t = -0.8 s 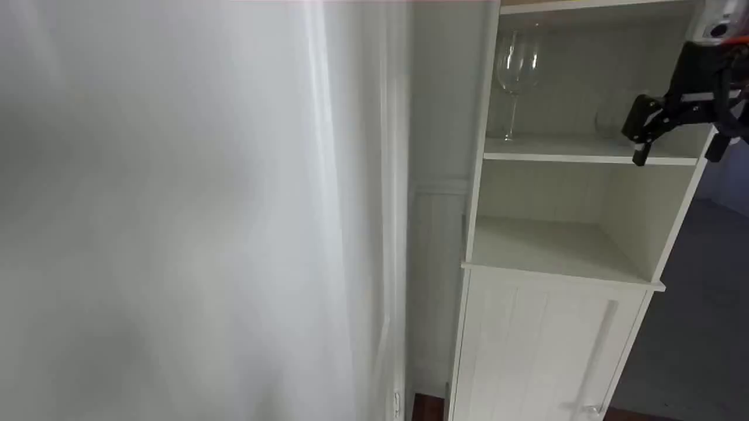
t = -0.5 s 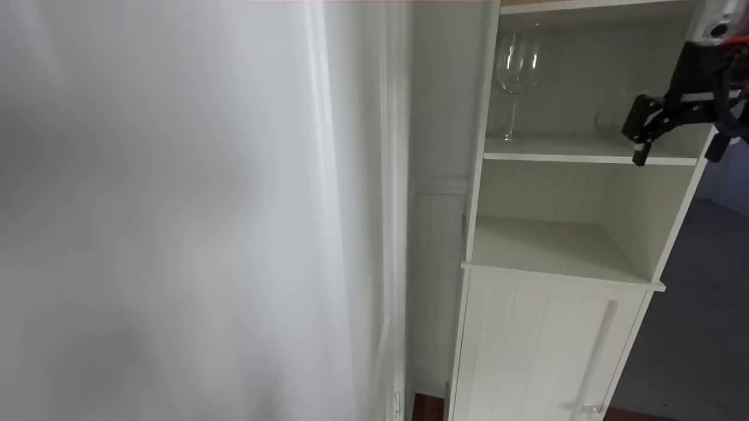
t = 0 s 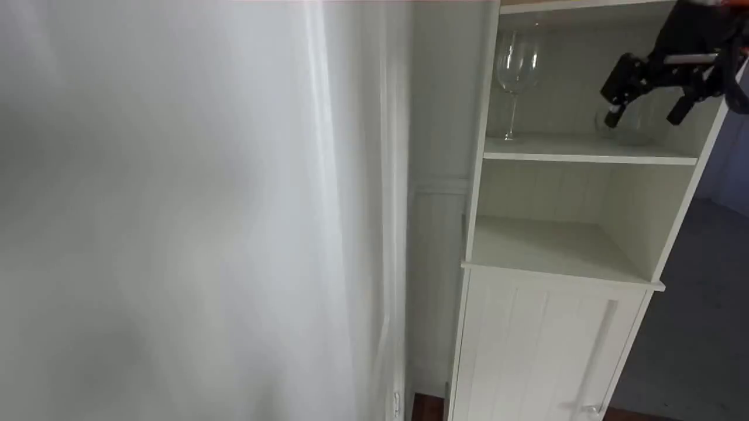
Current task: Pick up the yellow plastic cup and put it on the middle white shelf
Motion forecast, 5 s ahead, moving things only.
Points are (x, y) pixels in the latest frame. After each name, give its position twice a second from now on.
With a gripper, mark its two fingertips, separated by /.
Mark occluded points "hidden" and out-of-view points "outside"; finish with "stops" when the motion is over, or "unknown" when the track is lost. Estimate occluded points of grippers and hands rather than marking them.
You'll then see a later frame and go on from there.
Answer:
gripper: (669, 123)/(611, 126) (670, 78)/(613, 74) (732, 15)/(664, 9) (723, 14)/(656, 7) outside outside outside outside outside outside outside

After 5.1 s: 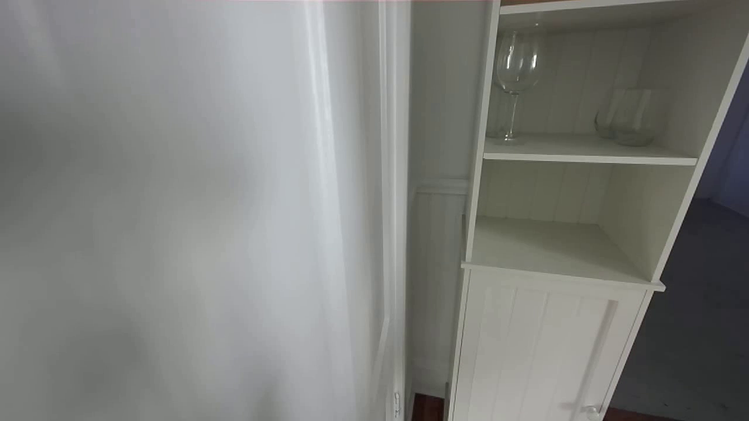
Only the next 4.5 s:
yellow plastic cup: hidden hidden hidden hidden (667, 95) (662, 119) (638, 121) (621, 120) (617, 124) (608, 126)
gripper: outside outside outside (702, 14)/(699, 13) (689, 100)/(685, 100) (689, 118)/(685, 117) (659, 132)/(656, 131) (644, 129)/(641, 128) (641, 141)/(630, 132) (653, 145)/(619, 120)

